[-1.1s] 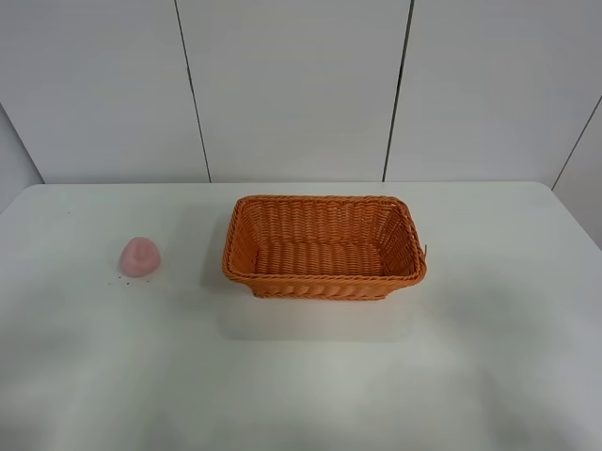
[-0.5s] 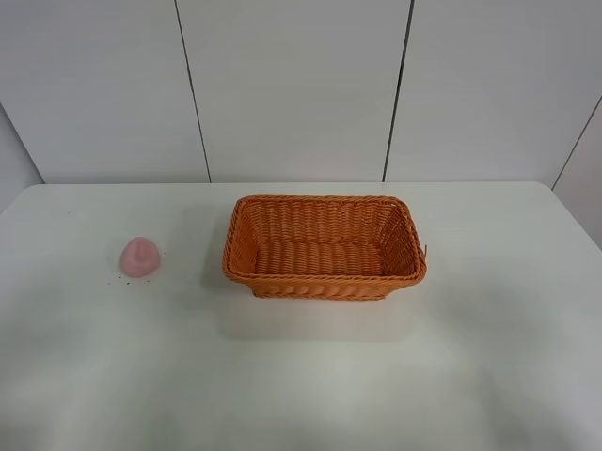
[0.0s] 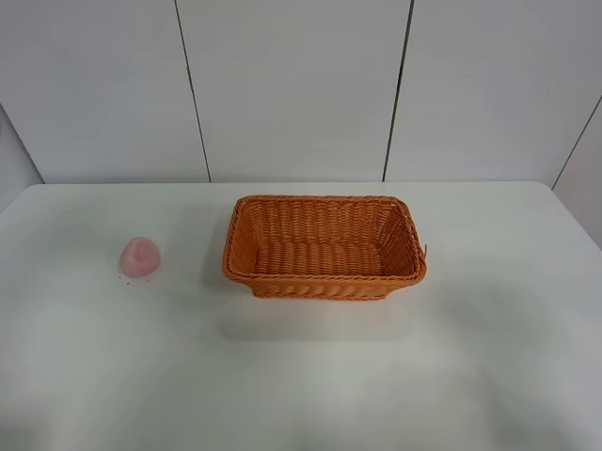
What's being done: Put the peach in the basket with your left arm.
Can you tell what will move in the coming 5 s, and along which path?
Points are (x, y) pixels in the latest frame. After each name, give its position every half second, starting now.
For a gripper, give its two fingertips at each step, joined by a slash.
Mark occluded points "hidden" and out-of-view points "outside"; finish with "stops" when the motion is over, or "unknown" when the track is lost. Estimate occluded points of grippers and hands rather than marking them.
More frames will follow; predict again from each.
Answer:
pink peach: (140, 257) (140, 258) (138, 259) (136, 261) (132, 244) (140, 202) (206, 178) (298, 220) (316, 259) (316, 265) (316, 265)
black gripper: outside (52, 197)/(103, 197) (81, 223)/(121, 225) (109, 249)/(139, 253) (120, 242)/(140, 249) (126, 199)/(141, 207) (192, 174)/(204, 183) (287, 214)/(297, 224) (304, 249)/(329, 263) (272, 220)/(309, 233) (218, 170)/(257, 179)

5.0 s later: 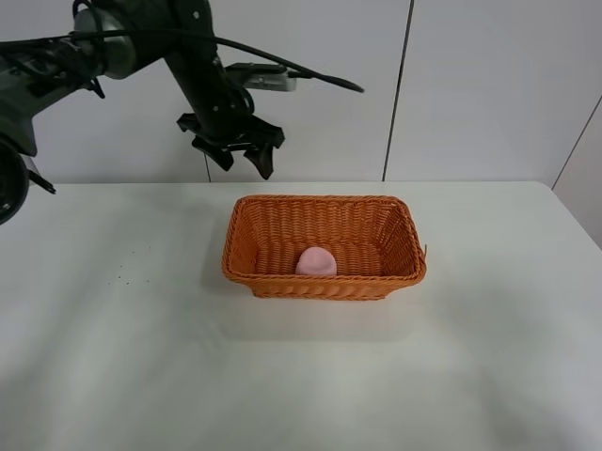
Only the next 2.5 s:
black gripper: (227, 170)/(266, 179) (117, 170)/(158, 169) (79, 184)/(126, 182) (0, 224)/(58, 225) outside outside

